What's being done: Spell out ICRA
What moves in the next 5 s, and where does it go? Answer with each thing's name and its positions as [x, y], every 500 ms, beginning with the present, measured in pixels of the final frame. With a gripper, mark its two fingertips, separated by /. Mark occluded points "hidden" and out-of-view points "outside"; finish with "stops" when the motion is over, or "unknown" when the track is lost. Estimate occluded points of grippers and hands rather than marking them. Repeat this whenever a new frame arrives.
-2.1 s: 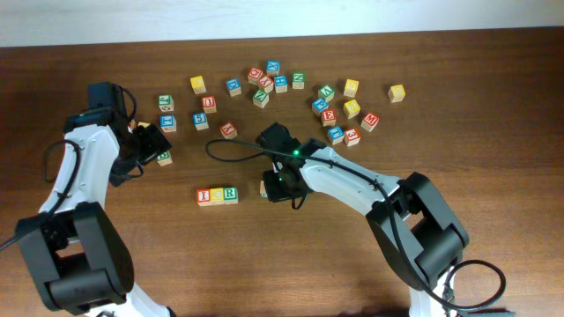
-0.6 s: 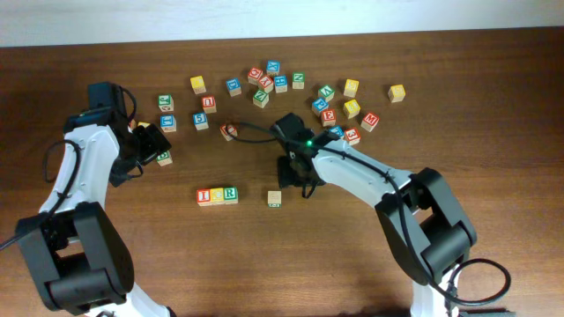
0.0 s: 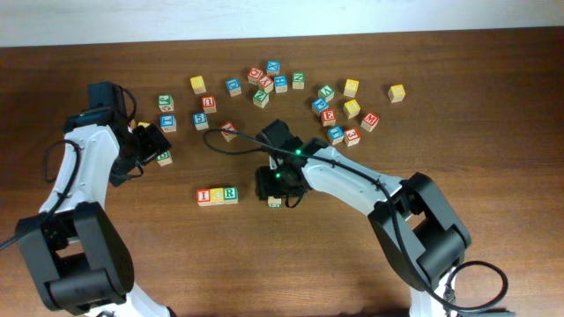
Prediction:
red letter A wooden block: [275, 199] [282, 198] [285, 197] hidden [265, 195] [265, 195] [265, 195] hidden hidden hidden [281, 181]
robot's right gripper: [258, 194]/[279, 192] [277, 192]/[290, 191] [286, 176]/[296, 176] [307, 202]/[309, 202] [273, 204]/[274, 204] [269, 209]/[292, 203] [264, 200]/[282, 188] [258, 204]/[271, 192] [272, 191]/[282, 184] [270, 189]/[291, 177] [279, 159]/[307, 151]

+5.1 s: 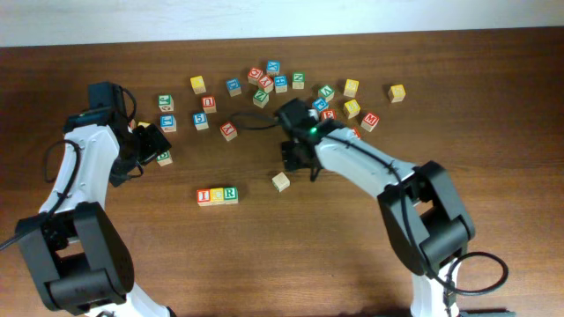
robot's right gripper: [292, 159]/[321, 154] [309, 185]/[329, 183] [310, 172]/[310, 172] [266, 191]/[266, 190] [271, 180]/[272, 180] [274, 183]/[274, 183] [268, 183]/[268, 183] [268, 183]/[268, 183] [265, 182]/[265, 182] [258, 189]/[258, 188] [260, 189]/[260, 189]

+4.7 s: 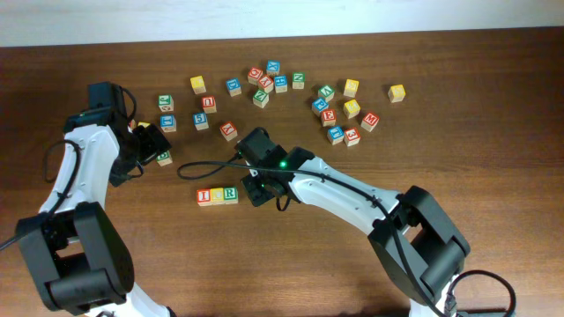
robot's right gripper: [255, 187]/[256, 187] [265, 188]/[265, 188] [265, 184]/[265, 184] [270, 177]/[270, 177] [273, 180]/[273, 180] [273, 181]/[274, 180] [268, 183]/[269, 182] [268, 202]/[268, 202] [293, 184]/[293, 184] [295, 178]/[295, 178] [290, 179]/[290, 179]

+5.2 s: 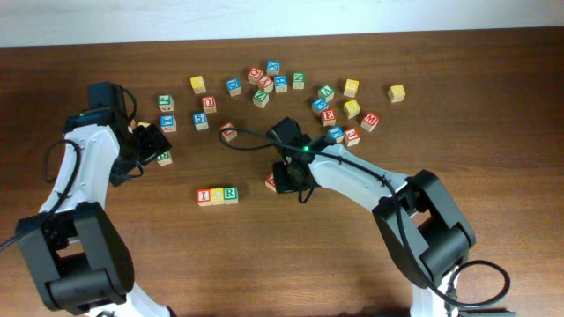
robot's right gripper: [287, 184]/[287, 183] [282, 175]/[284, 175] [284, 182]/[284, 181] [285, 186]/[285, 186] [275, 177]/[276, 177] [275, 155]/[275, 155] [261, 164]/[261, 164] [261, 170]/[261, 170] [260, 174]/[261, 174] [289, 156]/[291, 156] [302, 176]/[304, 176]

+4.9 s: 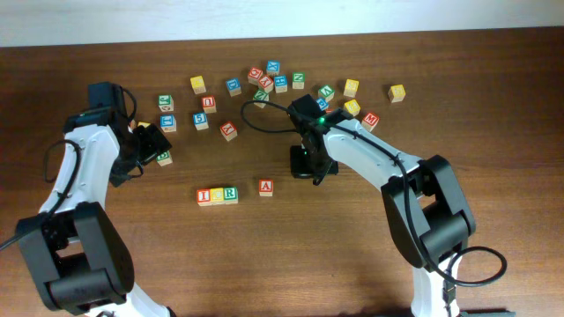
robot's right gripper: [303, 175]/[305, 175] [294, 180]/[295, 180] [293, 179]/[295, 179] [295, 181]/[295, 181] [287, 188]/[288, 188] [278, 187]/[278, 187] [270, 194]/[271, 194] [271, 184]/[273, 184] [264, 189]/[266, 189] [275, 183]/[275, 183] [273, 183]/[273, 183]

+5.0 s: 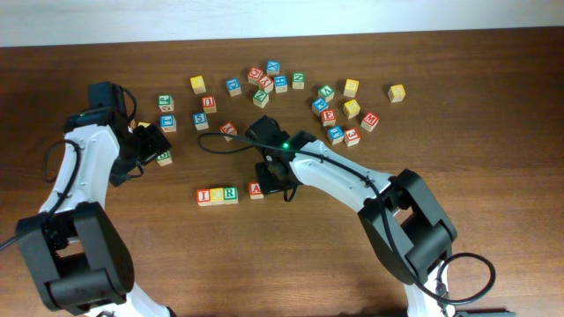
red letter A wooden block: [256, 190] [256, 190] [256, 191] [248, 192] [247, 192] [246, 193] [245, 193] stops
robot's right gripper: [273, 183]/[273, 183] [268, 187]/[269, 187] [263, 191]/[264, 191] [256, 194]/[256, 194] [252, 194]/[253, 194] [253, 185]/[254, 184] [245, 177]/[245, 177] [241, 184]/[241, 184] [250, 180]/[250, 180] [252, 198]/[252, 198] [257, 198]/[257, 198]

